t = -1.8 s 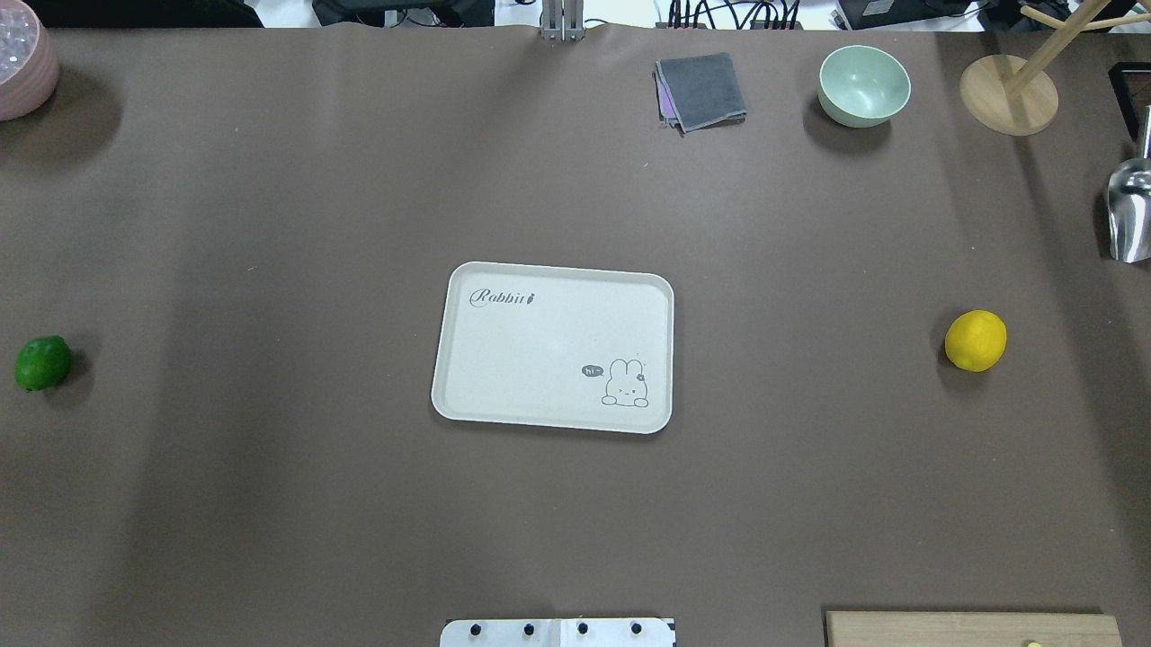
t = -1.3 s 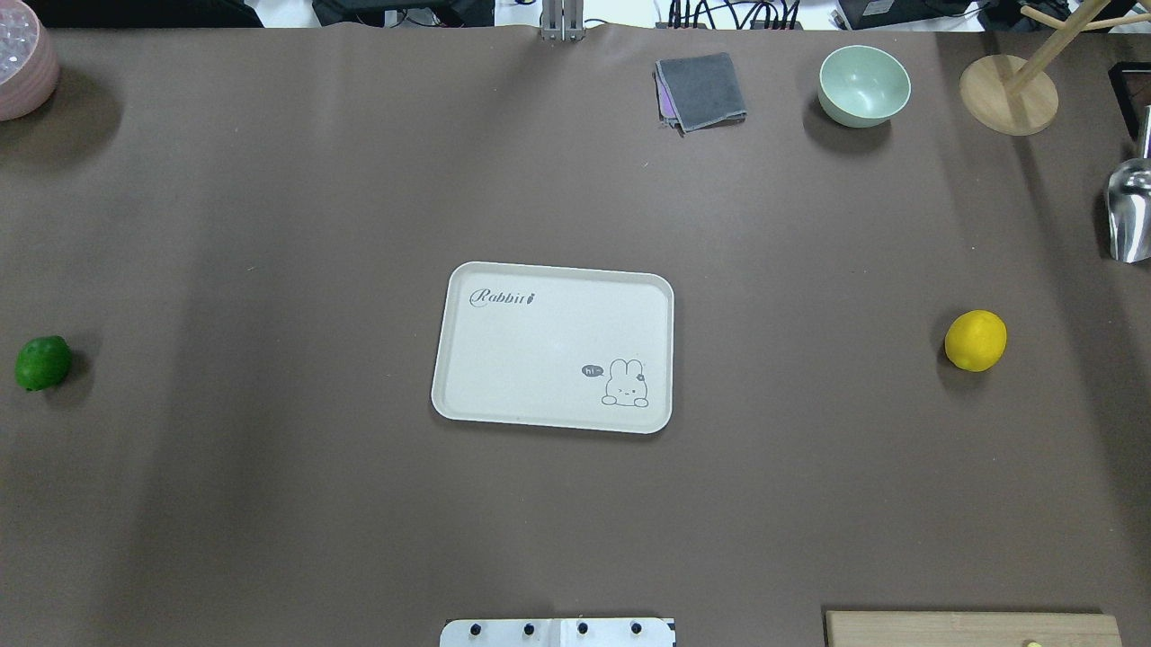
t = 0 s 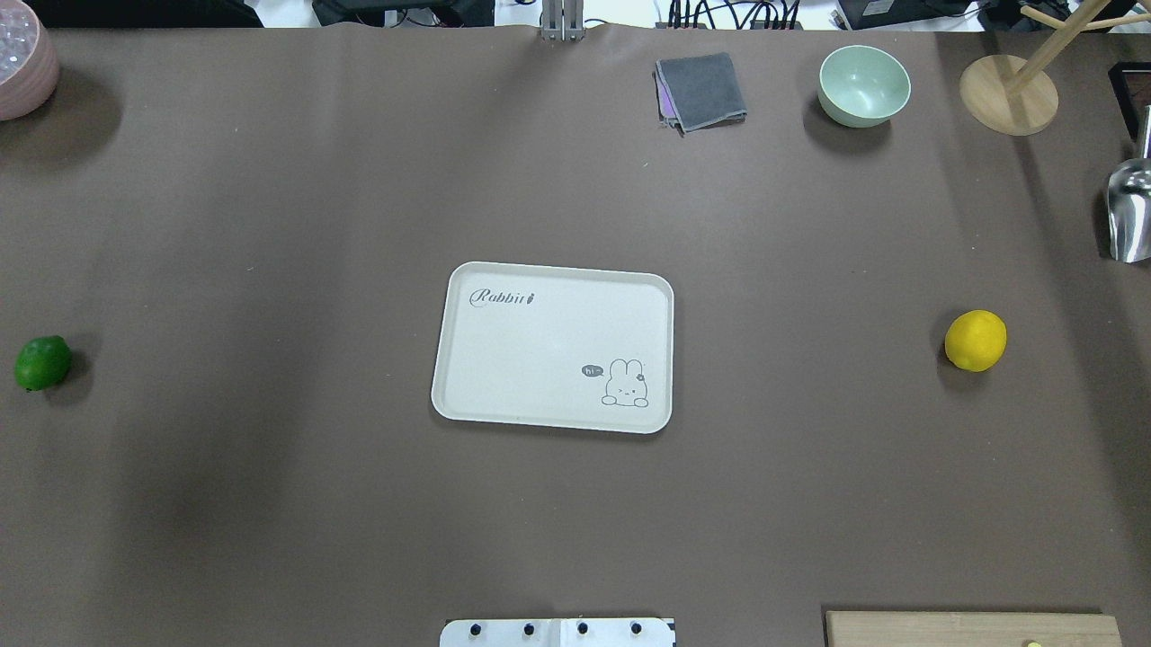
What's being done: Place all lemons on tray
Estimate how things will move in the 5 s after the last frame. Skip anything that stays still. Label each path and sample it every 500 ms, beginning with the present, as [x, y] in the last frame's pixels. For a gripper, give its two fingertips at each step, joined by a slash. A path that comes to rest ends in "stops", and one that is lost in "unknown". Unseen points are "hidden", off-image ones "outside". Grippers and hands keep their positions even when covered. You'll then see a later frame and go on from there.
green lemon: [43, 363] [43, 363] [43, 363] [43, 363] [43, 363] [43, 364] [46, 365] [87, 340] [195, 316] [327, 334] [381, 341]
yellow lemon: [975, 340] [975, 340] [975, 340] [975, 340] [975, 340] [975, 340] [975, 340] [975, 340] [977, 339] [962, 294] [857, 284]
robot's left gripper: outside outside outside/[18, 345] outside/[67, 324] [11, 349]/[78, 342] [12, 359]/[71, 354] [25, 362]/[63, 358] [56, 347]/[96, 343] [180, 315]/[222, 309] [306, 333]/[347, 324] [393, 366]/[432, 354]
robot's right gripper: outside outside [1097, 220]/outside [1010, 245]/[1075, 268] [977, 272]/[1041, 305] [945, 319]/[1010, 348] [939, 338]/[1006, 366] [943, 340]/[1010, 365] [948, 340]/[1001, 360] [933, 298]/[982, 317] [838, 242]/[887, 253]

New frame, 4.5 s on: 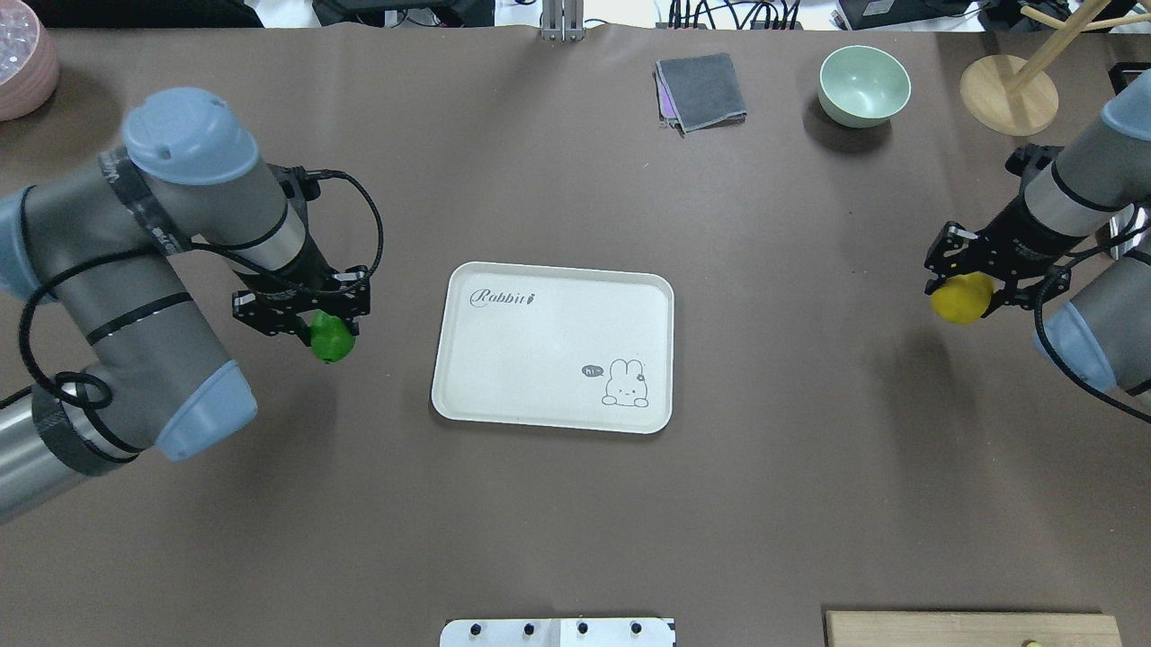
green lemon: [331, 334] [383, 341] [434, 348] [477, 354] stops
yellow lemon: [962, 293] [854, 284] [747, 275] [654, 274] [630, 307] [608, 316] stops
robot's left gripper: [308, 334]/[349, 325] [395, 367]/[434, 355] [442, 363]/[478, 347] [460, 361]/[495, 341] [442, 373]/[501, 337] [360, 353]/[428, 329] [201, 327]/[275, 315] [66, 334]/[141, 329] outside outside outside
robot's right gripper: [932, 296]/[980, 315] [834, 242]/[883, 252] [701, 263]/[749, 262] [624, 285]/[669, 281] [604, 322]/[648, 316] [592, 332]/[638, 328] [594, 314]/[656, 310] [685, 217]/[752, 219] [895, 187]/[969, 173] [1076, 190]/outside outside

